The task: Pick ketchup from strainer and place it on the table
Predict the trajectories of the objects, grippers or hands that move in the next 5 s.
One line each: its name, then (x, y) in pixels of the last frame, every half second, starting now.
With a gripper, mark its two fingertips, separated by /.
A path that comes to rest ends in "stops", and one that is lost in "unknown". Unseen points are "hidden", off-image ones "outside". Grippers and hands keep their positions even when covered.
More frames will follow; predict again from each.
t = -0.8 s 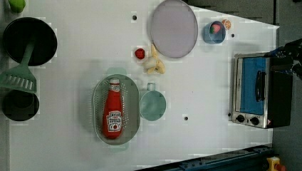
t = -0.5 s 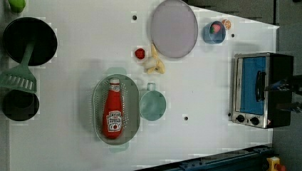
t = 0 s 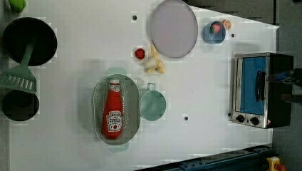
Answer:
red ketchup bottle: (113, 111) (113, 111) (113, 111) (113, 111) (113, 111) (113, 111) (114, 116) (121, 117) (143, 109) (180, 88) (225, 65)
black robot gripper: (268, 78)/(280, 97) (184, 93)/(188, 94) (138, 114)/(147, 117) (113, 125)/(126, 126) (106, 123)/(122, 123) (105, 118)/(122, 119) (106, 121)/(122, 122) (113, 122)/(128, 124) (132, 116)/(149, 117) (170, 92)/(187, 96) (217, 64)/(234, 75)

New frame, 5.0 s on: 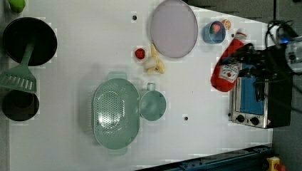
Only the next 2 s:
red ketchup bottle: (228, 64) (234, 69) (224, 80) (205, 86) (198, 87)
black robot gripper: (221, 61)/(237, 74) (227, 66)/(241, 78) (218, 76)/(230, 87) (203, 82)/(216, 93) (199, 84)/(212, 94)

